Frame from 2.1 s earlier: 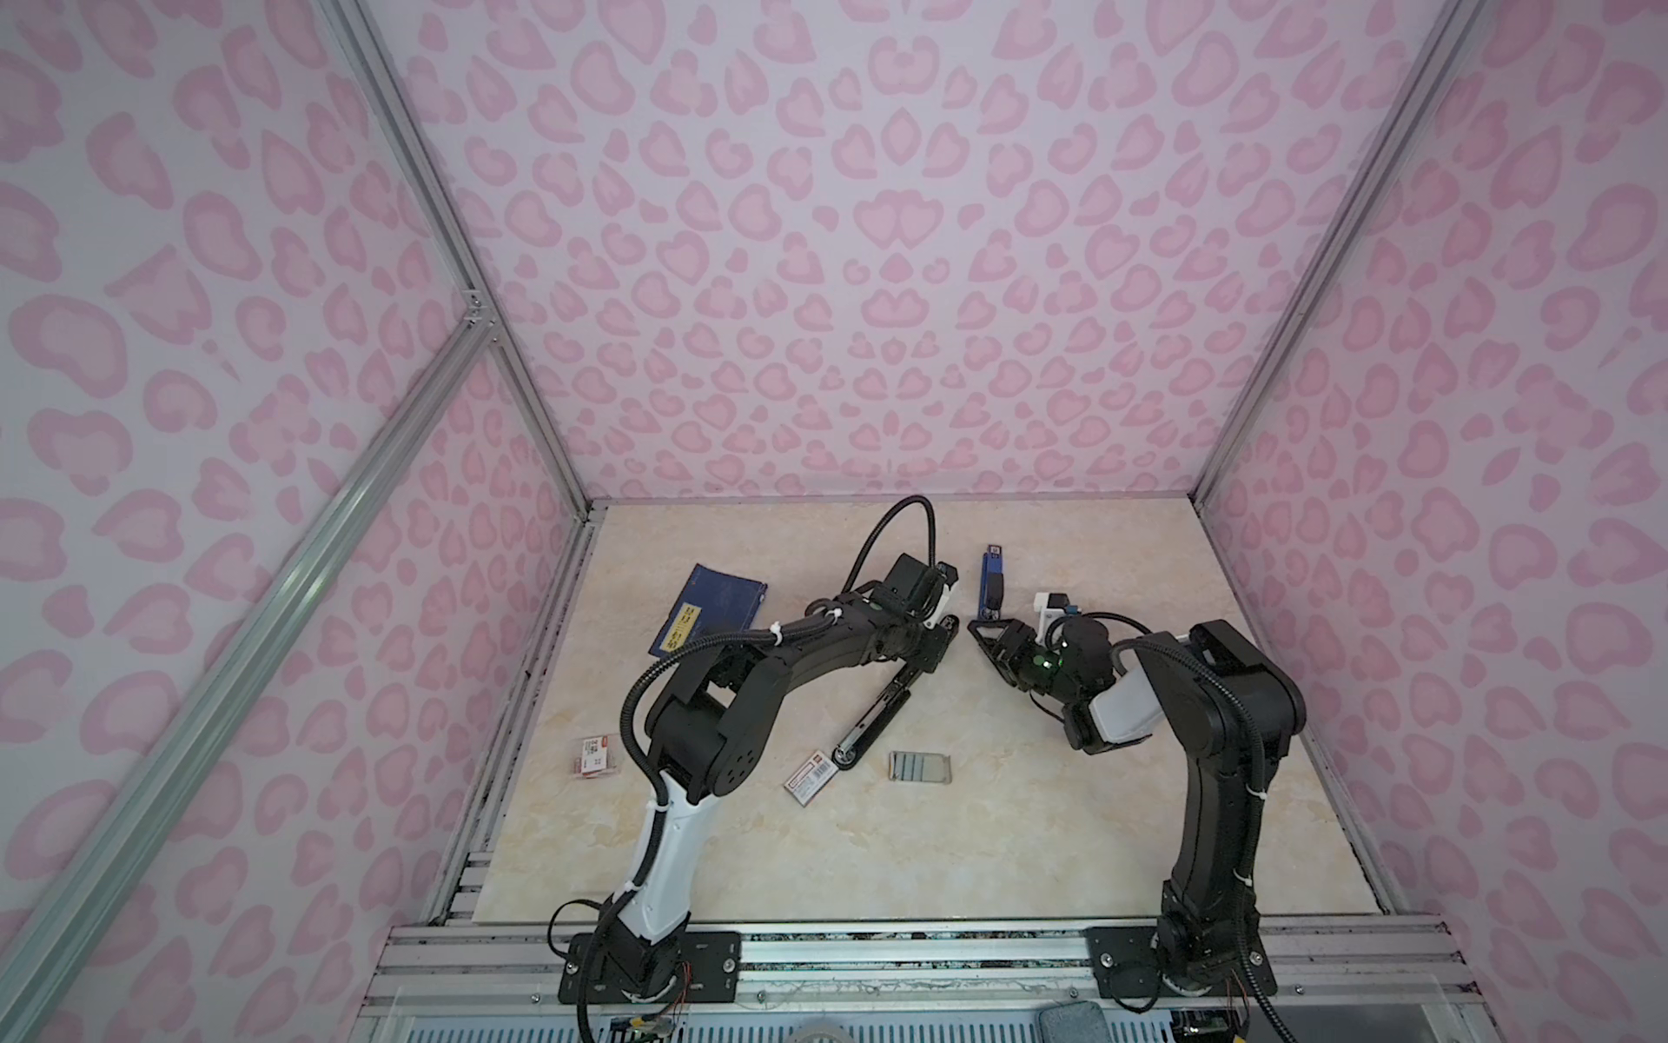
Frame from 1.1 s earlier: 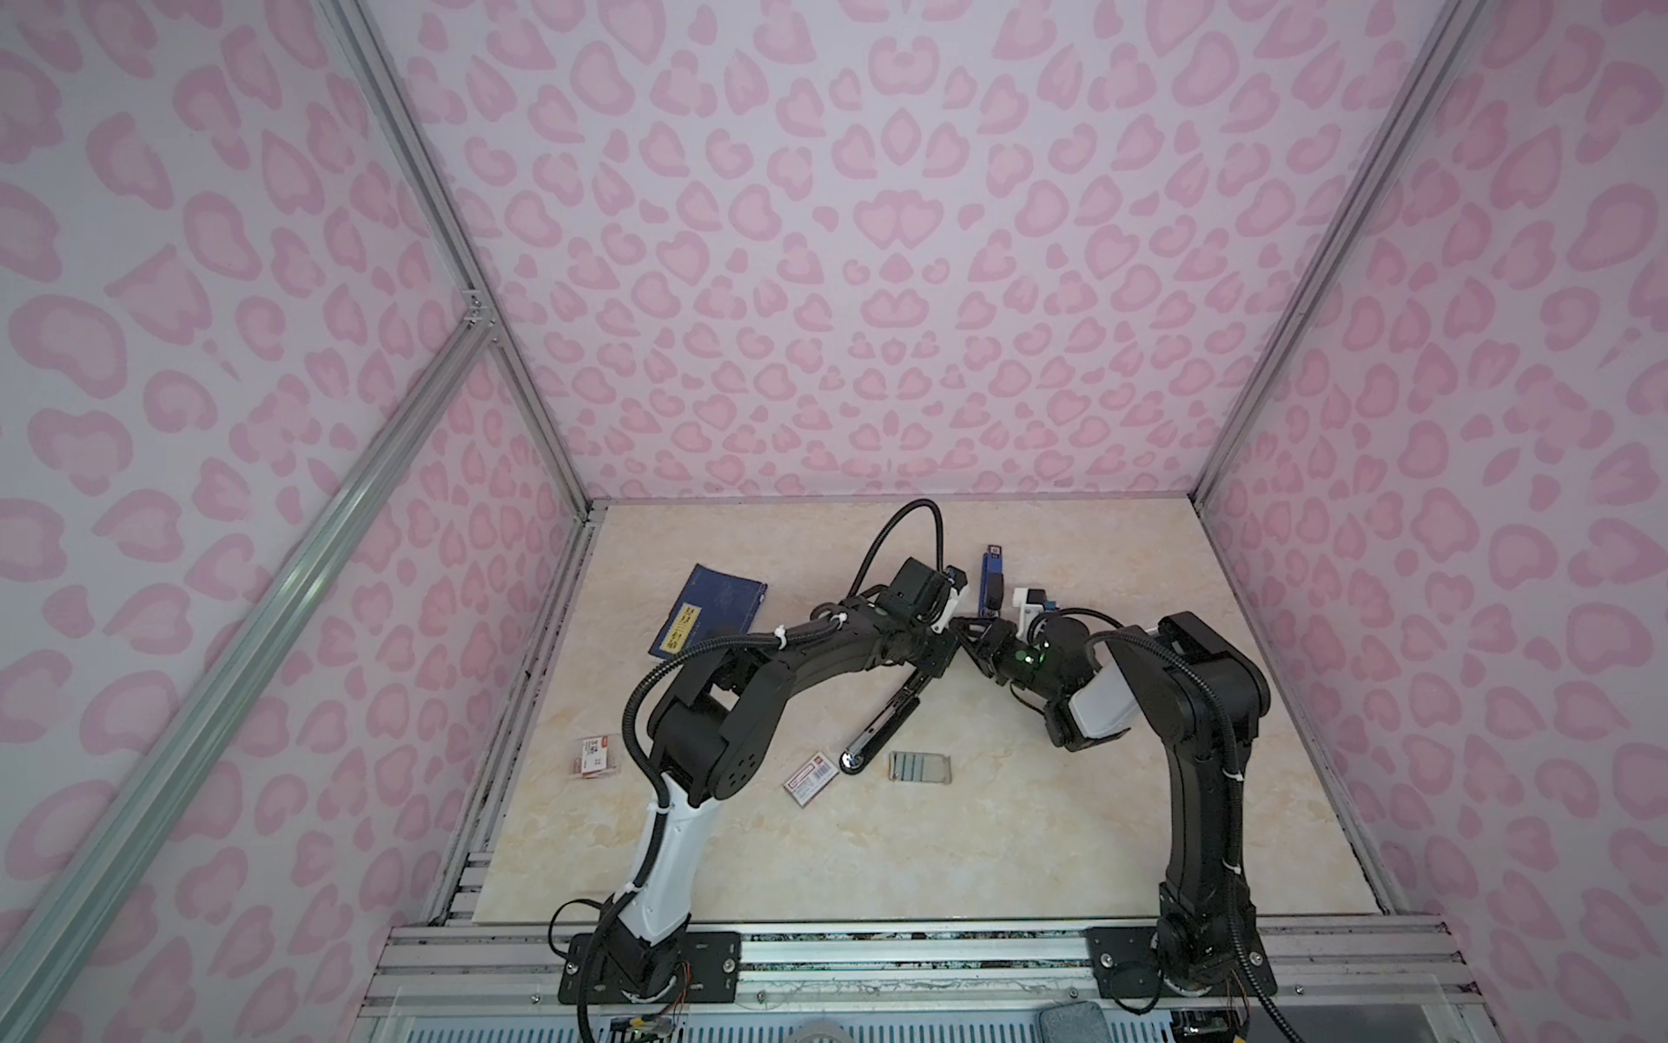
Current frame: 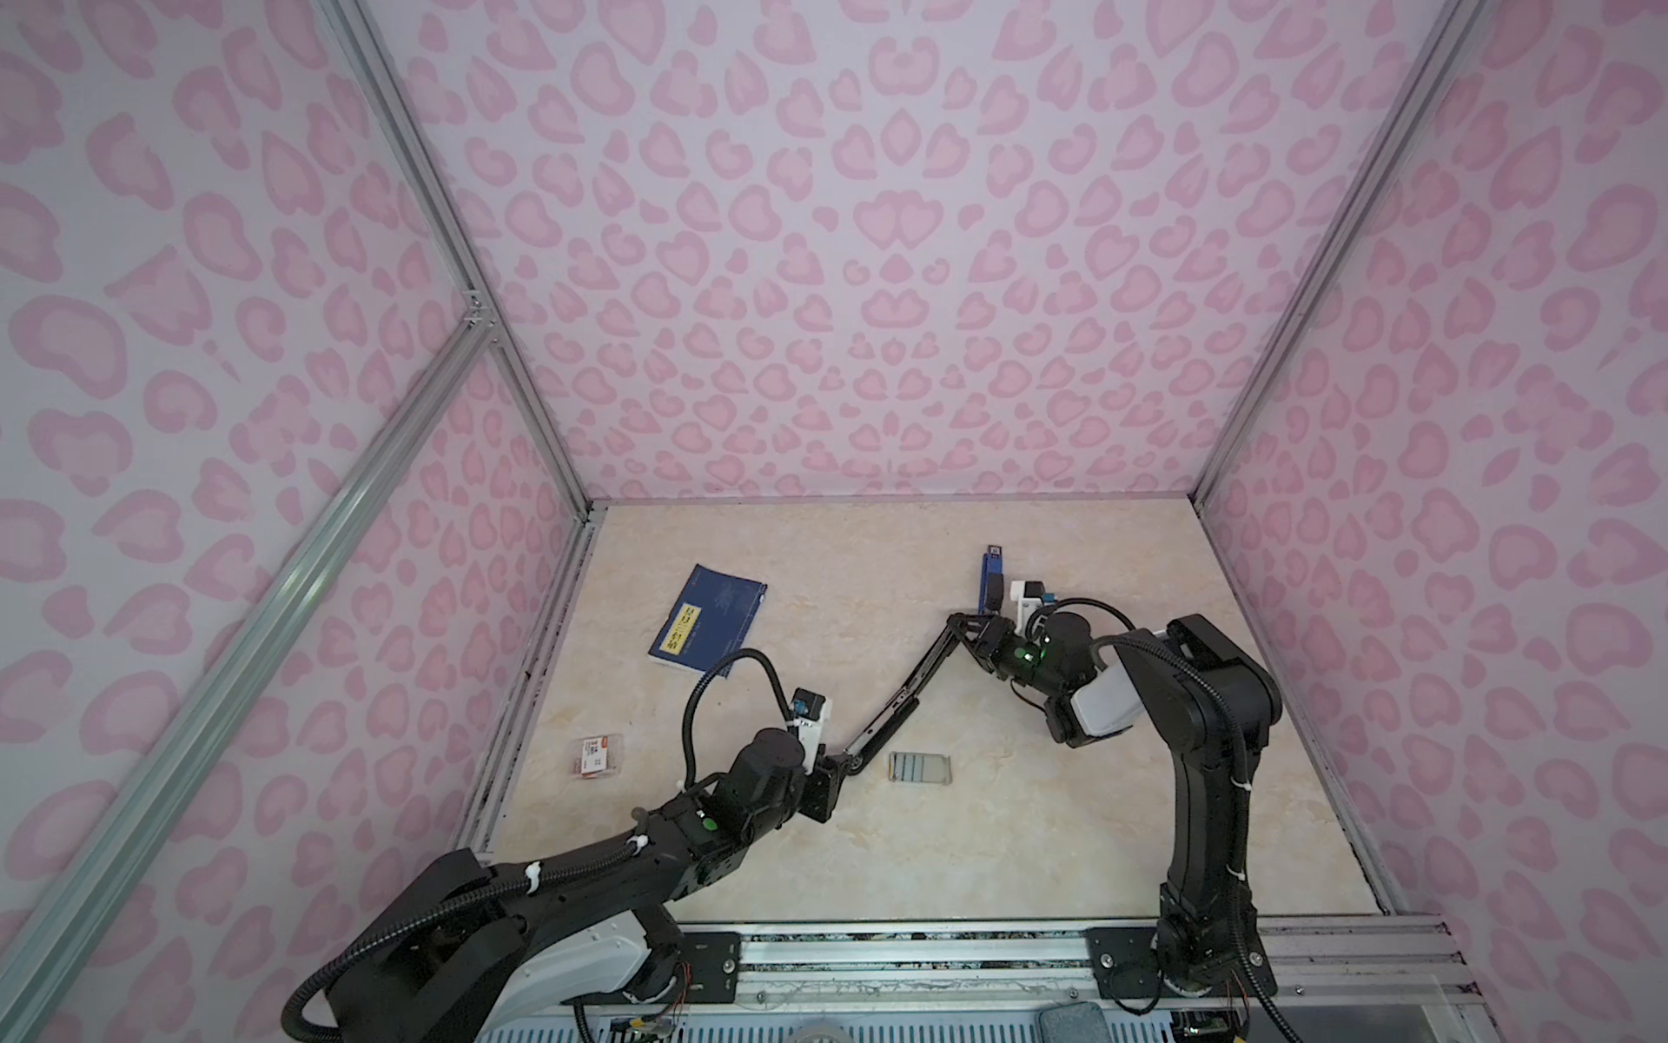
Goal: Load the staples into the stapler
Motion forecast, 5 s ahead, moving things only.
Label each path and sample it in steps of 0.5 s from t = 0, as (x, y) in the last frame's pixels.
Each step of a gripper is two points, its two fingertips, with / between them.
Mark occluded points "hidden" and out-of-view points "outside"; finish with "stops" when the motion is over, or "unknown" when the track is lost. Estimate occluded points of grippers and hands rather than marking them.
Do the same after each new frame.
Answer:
black stapler: (904, 696) (904, 696) (904, 696) (902, 696) (899, 696) (894, 696) (887, 706) (882, 713) stops
robot's left gripper: (825, 748)/(850, 758) (837, 752)/(860, 765) (849, 755)/(861, 762) (854, 751)/(862, 756) (855, 747)/(864, 752) (855, 738)/(864, 744) stops
robot's right gripper: (950, 619)/(955, 626) (949, 618)/(954, 625) (948, 618)/(953, 625) (949, 612)/(955, 619) (935, 609)/(945, 611) (904, 620)/(919, 615) (885, 640)/(902, 630) (871, 658)/(888, 645) (860, 677)/(878, 660) (851, 693)/(870, 673) (832, 716)/(853, 693)

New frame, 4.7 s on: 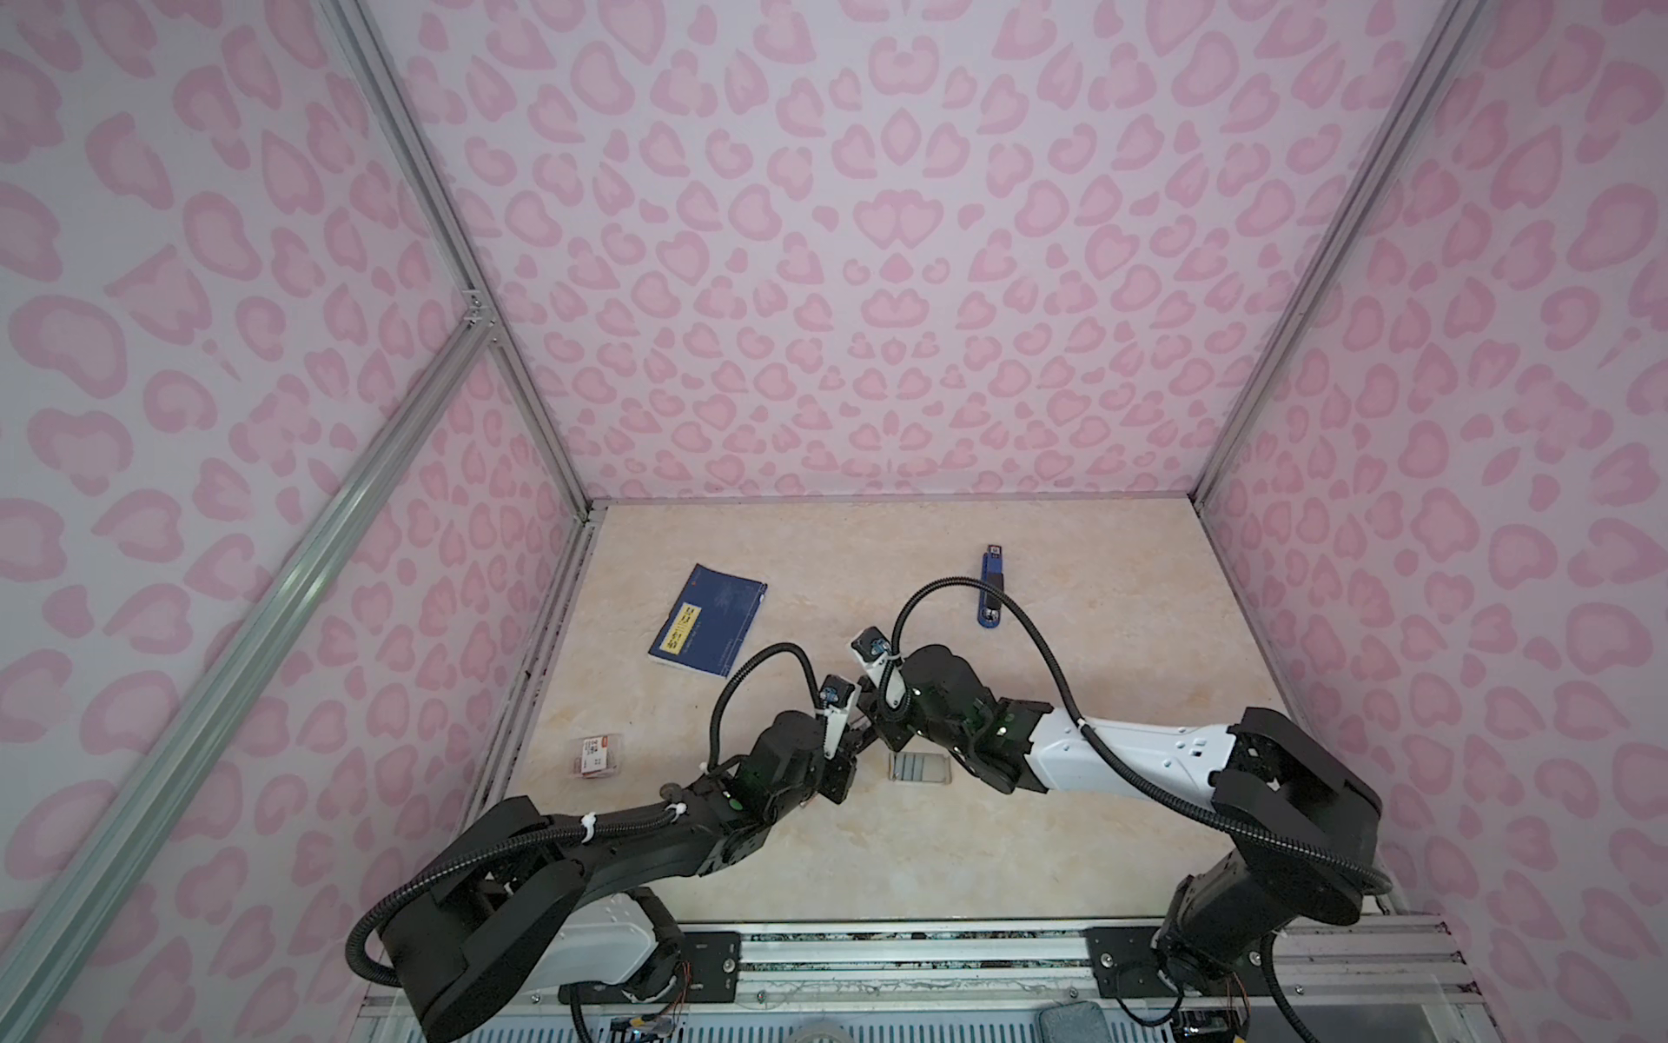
black stapler: (868, 722) (870, 703) (872, 684) (872, 673) (871, 673) (871, 673) (871, 673) (871, 673) (867, 671) (855, 651) (852, 647)
robot's left gripper: (852, 730)/(861, 735) (851, 724)/(860, 729) (844, 703)/(854, 708) (843, 699)/(862, 707) (808, 653)/(861, 660) (834, 665)/(881, 674) (857, 691)/(871, 695) (850, 696)/(867, 702) (848, 692)/(865, 697) (840, 665)/(858, 670) (818, 644)/(864, 653)
robot's right gripper: (848, 699)/(868, 678) (838, 713)/(859, 691) (908, 684)/(932, 670) (925, 678)/(950, 667) (929, 681)/(954, 669) (927, 711)/(950, 696) (928, 713)/(951, 700) (926, 713)/(948, 700) (926, 710)/(949, 697) (927, 707)/(950, 694) (936, 700)/(967, 685)

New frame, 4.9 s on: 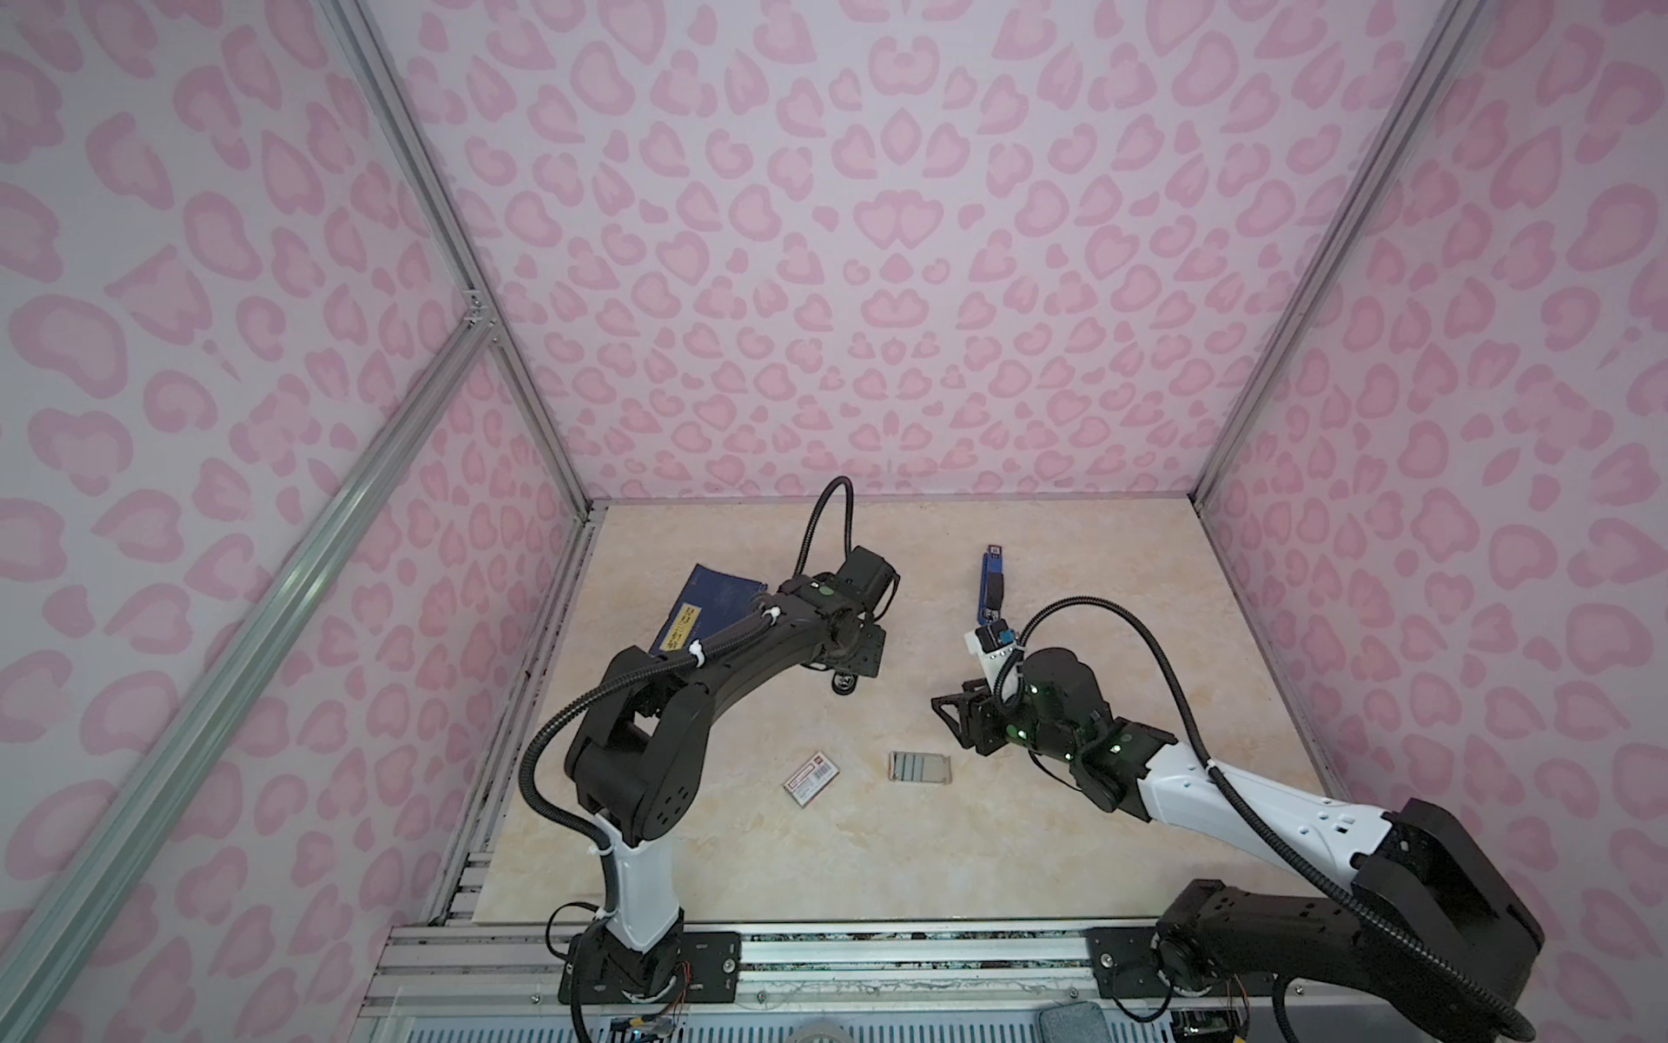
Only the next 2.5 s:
robot's left gripper: (822, 648)/(866, 657) (790, 663)/(850, 669) (698, 677)/(768, 669) (597, 689)/(663, 663) (627, 651)/(682, 638) (624, 646)/(688, 633)
robot's right gripper: (933, 702)/(962, 688) (966, 693)/(1021, 678) (1049, 667)/(1117, 671) (1119, 650)/(1192, 668) (1123, 640)/(1194, 656) (1119, 626)/(1187, 639)

